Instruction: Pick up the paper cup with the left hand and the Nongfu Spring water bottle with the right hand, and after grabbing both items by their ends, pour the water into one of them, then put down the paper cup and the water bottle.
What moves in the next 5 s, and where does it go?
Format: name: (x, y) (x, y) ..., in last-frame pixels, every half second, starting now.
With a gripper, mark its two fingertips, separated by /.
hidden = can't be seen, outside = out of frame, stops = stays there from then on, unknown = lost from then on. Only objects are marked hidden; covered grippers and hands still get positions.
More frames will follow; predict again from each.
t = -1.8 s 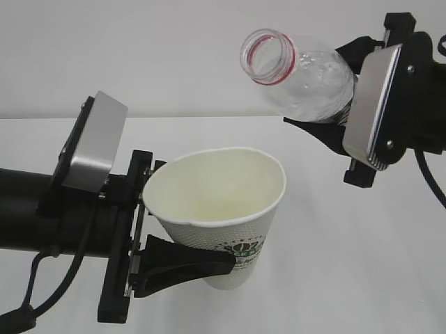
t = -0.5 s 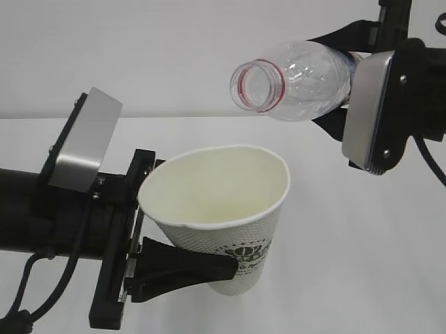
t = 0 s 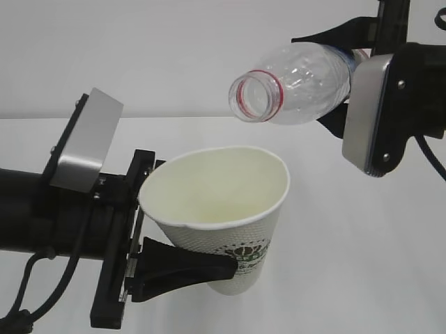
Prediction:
clear plastic water bottle with red neck ring: (304, 82) (304, 78) (303, 70) stops
robot's right gripper: (293, 96)/(298, 47) (293, 88)/(298, 40) (292, 74)/(295, 23) (292, 73)/(295, 23) (292, 73)/(294, 23) stops

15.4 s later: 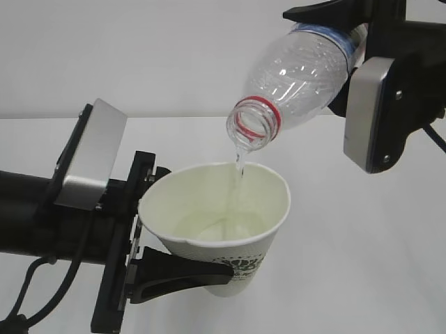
clear plastic water bottle with red neck ring: (302, 79) (302, 79) (302, 75) (302, 75) (302, 75) (302, 75) (302, 75) (302, 75) (302, 75) (302, 71) (302, 64)
robot's right gripper: (291, 68)/(291, 19) (291, 68)/(291, 19) (291, 66)/(292, 16) (292, 66)/(292, 16) (292, 65)/(293, 16) (292, 65)/(293, 15) (293, 64)/(293, 15) (293, 63)/(293, 13) (293, 63)/(293, 14) (293, 62)/(294, 12) (292, 62)/(295, 11)

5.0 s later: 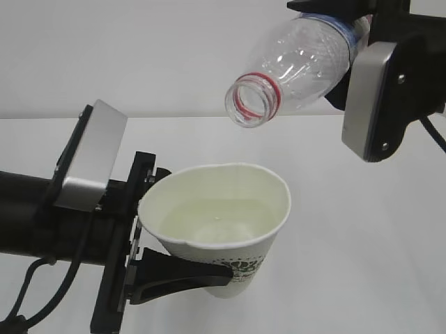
clear plastic water bottle with red neck ring: (302, 64) (307, 45) (312, 28) (318, 16) (323, 10) (326, 10) (331, 14) (340, 34) (350, 53) (365, 74) (392, 91)
robot's right gripper: (292, 62)/(295, 11) (289, 63)/(298, 10) (287, 62)/(301, 11) (285, 62)/(303, 12) (284, 60)/(304, 13) (284, 59)/(306, 14) (292, 56)/(317, 17) (302, 84)/(330, 55) (312, 89)/(342, 69) (325, 97)/(357, 84) (349, 122)/(383, 111)

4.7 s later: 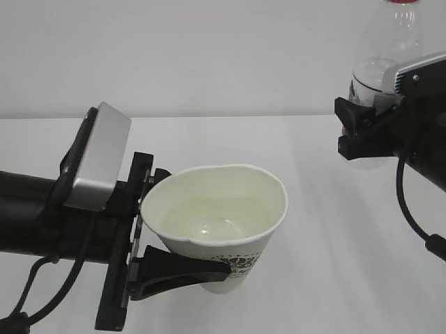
white paper cup with green logo: (216, 222) (216, 222) (216, 221) (216, 215) (216, 205) (216, 203) (215, 190) (206, 161) (176, 126) (124, 105) (100, 113)
clear plastic water bottle with red neck ring: (383, 83) (400, 97) (411, 99) (408, 109) (395, 124) (375, 135) (373, 131) stops
robot's left gripper: (225, 218)/(226, 265) (224, 218)/(225, 265) (224, 218)/(226, 265) (224, 206)/(228, 250) (224, 202)/(229, 246) (222, 201)/(228, 243) (222, 197)/(229, 237) (208, 160)/(222, 191) (176, 127)/(195, 150) (123, 110)/(145, 126) (100, 120)/(122, 130)
robot's right gripper: (340, 109)/(374, 98) (355, 125)/(390, 115) (369, 124)/(405, 117) (369, 123)/(405, 117) (353, 145)/(386, 139) (339, 154)/(370, 149) (337, 148)/(367, 143) stops

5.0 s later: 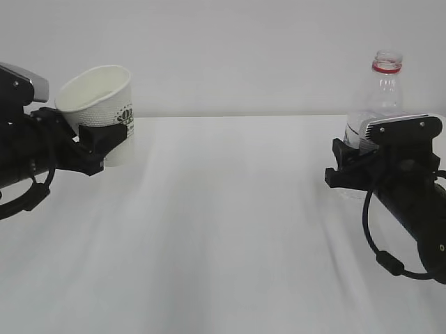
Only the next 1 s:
white paper cup with green logo: (100, 113) (73, 118) (47, 123)
robot's left gripper: (100, 120)/(122, 130) (79, 122)/(103, 128) (42, 132)/(67, 135)

